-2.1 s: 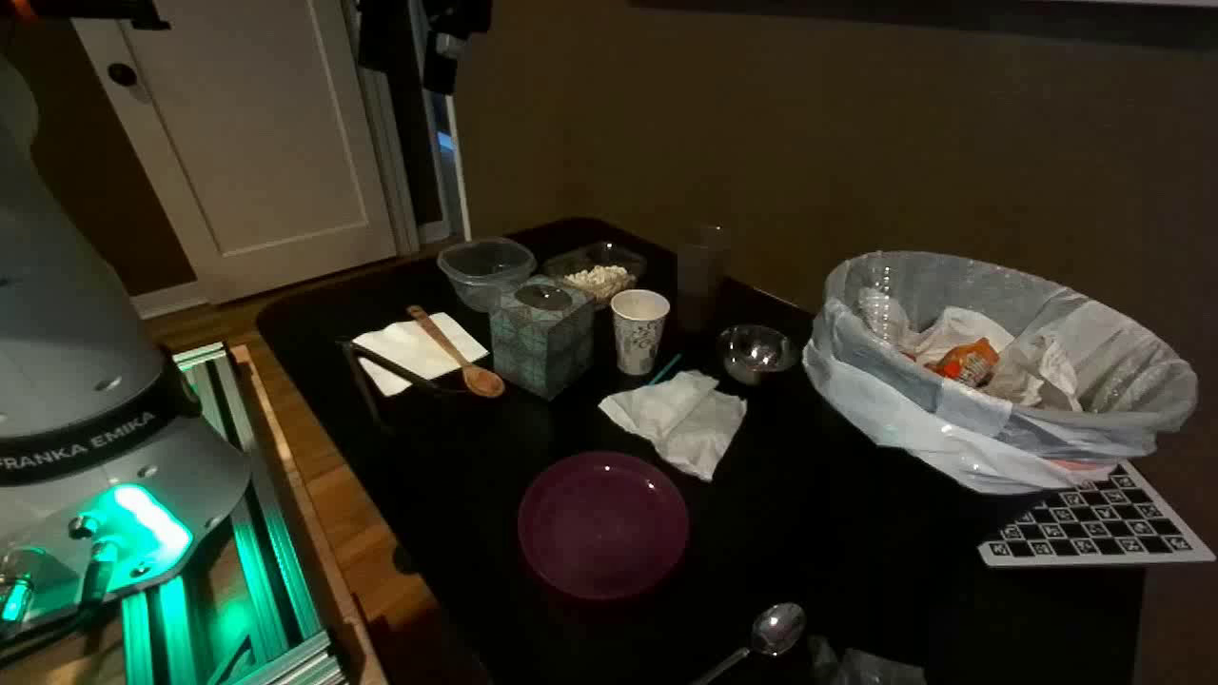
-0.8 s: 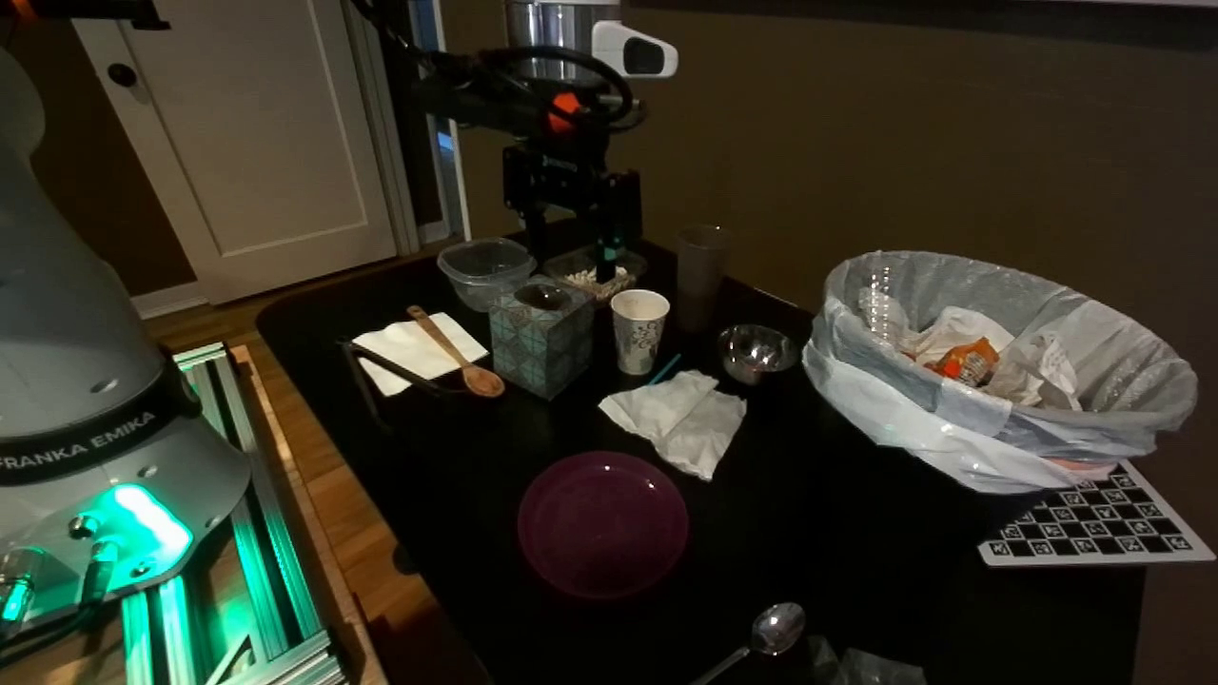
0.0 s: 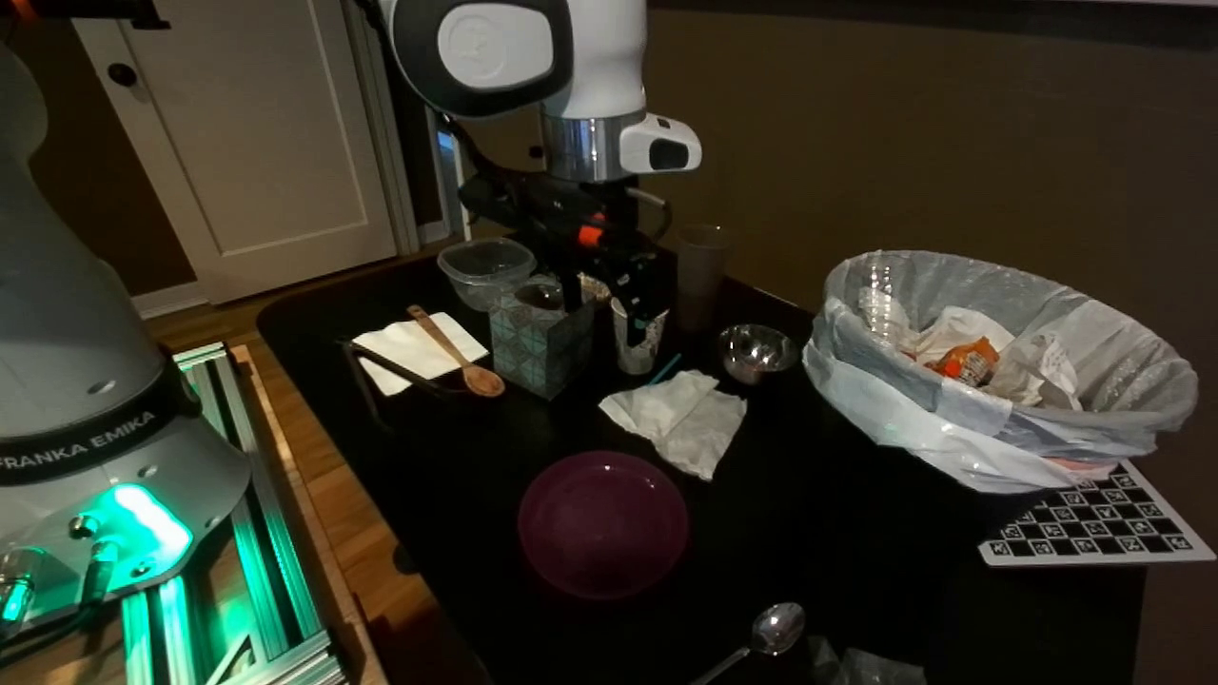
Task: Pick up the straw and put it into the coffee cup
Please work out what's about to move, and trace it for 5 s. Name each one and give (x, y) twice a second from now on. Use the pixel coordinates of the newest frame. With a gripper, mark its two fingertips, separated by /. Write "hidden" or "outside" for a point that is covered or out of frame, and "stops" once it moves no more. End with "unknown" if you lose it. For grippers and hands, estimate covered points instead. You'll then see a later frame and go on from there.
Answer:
gripper: (635, 340)/(576, 310) (625, 351)/(567, 322) (624, 366)/(568, 338) (633, 373)/(578, 344) (659, 406)/(607, 372) (665, 439)/(619, 401) (685, 455)/(638, 419) (702, 455)/(653, 422) (704, 413)/(654, 384) (670, 393)/(622, 368) (649, 390)/(601, 368)

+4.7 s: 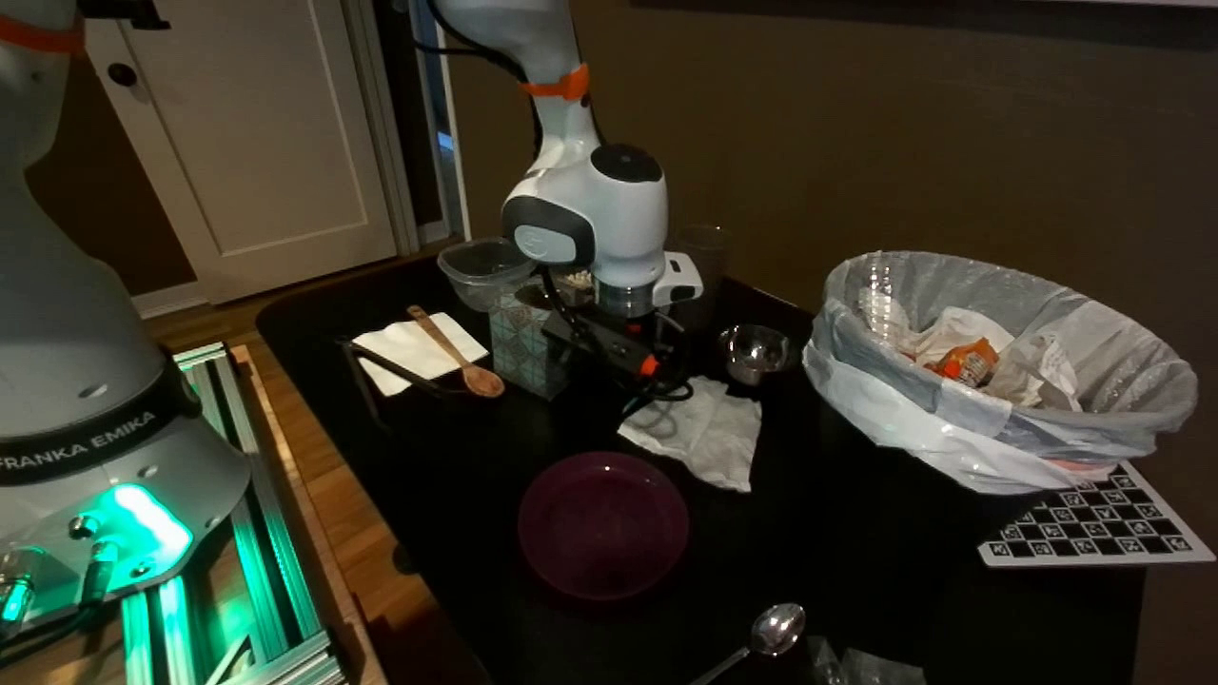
blue straw: (653, 381) (653, 381) (653, 380) (658, 377) (663, 374) (694, 333) (729, 282) (732, 270) (730, 278) (705, 295) (674, 307)
gripper: (655, 388)/(606, 365) (644, 396)/(605, 379) (643, 401)/(615, 390) (635, 400)/(630, 397) (650, 405)/(645, 403) (690, 378)/(686, 376) (710, 308)/(705, 307) (715, 294)/(710, 293) (721, 301)/(715, 302) (699, 333)/(693, 334) (675, 322)/(669, 326)

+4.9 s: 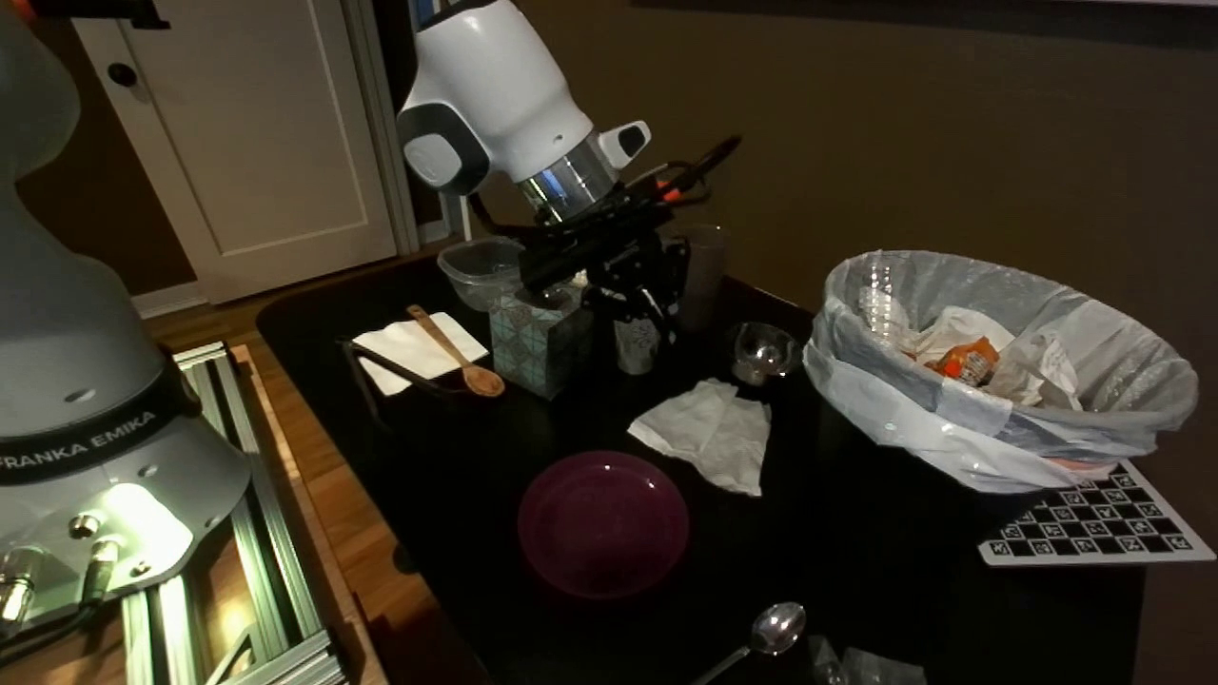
blue straw: (674, 310) (677, 290) (679, 278) (662, 282) (640, 285) (640, 275) (653, 262) (650, 276) (653, 292) (658, 307) (659, 317)
gripper: (676, 328)/(669, 331) (683, 293)/(677, 297) (686, 290)/(680, 294) (668, 292)/(663, 297) (646, 296)/(642, 300) (651, 274)/(648, 279) (664, 259)/(660, 264) (658, 274)/(655, 279) (656, 285)/(654, 290) (657, 289)/(655, 295) (660, 278)/(648, 306)

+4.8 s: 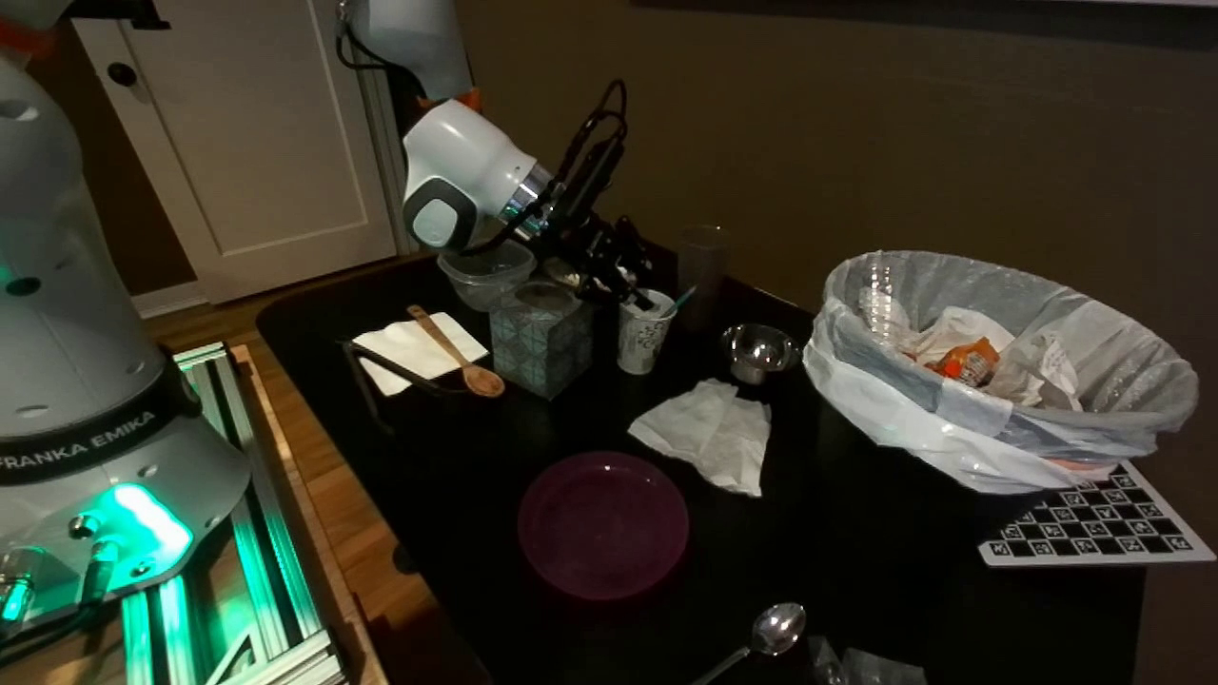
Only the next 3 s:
gripper: (659, 284)/(650, 304) (662, 261)/(645, 304) (678, 236)/(647, 287) (707, 223)/(655, 275) (732, 191)/(667, 236) (711, 206)/(643, 229) (696, 208)/(627, 210)

